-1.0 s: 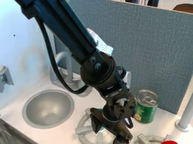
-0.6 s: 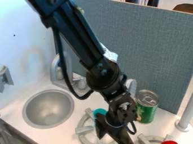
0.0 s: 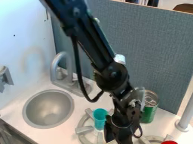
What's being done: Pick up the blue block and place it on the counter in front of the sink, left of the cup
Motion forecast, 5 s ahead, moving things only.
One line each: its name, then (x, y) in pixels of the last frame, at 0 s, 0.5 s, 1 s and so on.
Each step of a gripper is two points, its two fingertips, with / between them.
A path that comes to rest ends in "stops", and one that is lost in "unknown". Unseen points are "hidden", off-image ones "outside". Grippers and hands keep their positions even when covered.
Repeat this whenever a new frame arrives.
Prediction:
blue block: hidden hidden hidden hidden hidden (94, 134) (60, 119) (51, 122) (54, 129) (58, 132) (60, 133)
black robot gripper: (107, 142)/(127, 143) (112, 143)/(133, 143) (114, 143)/(136, 143) (120, 143)/(138, 143) (115, 142)/(126, 143) (88, 133)/(99, 141) (53, 121)/(65, 128) (43, 124)/(56, 130) (47, 131)/(60, 136) (51, 134)/(63, 140) (52, 133)/(66, 140)

